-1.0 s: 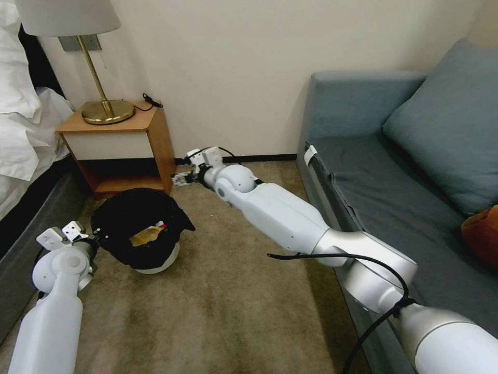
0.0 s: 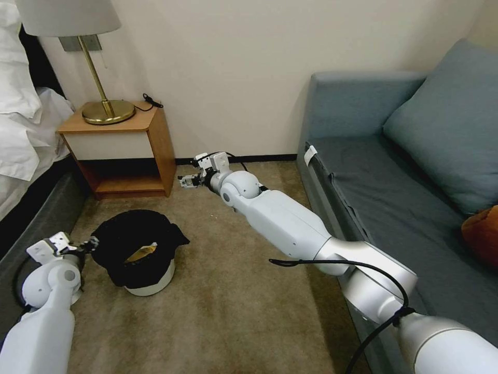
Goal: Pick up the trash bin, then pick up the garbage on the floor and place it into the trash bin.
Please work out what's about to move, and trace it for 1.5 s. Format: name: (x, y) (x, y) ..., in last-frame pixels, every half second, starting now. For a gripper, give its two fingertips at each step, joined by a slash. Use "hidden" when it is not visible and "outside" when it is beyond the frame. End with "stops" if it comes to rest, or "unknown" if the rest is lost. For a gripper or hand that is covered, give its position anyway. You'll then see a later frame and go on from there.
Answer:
robot's left gripper: (85, 251)/(100, 240) (55, 213)/(93, 204) (120, 188)/(152, 187) (134, 189)/(164, 187)
robot's right gripper: (206, 168)/(180, 178) (219, 168)/(193, 169) (251, 192)/(227, 190) (266, 192)/(242, 188)

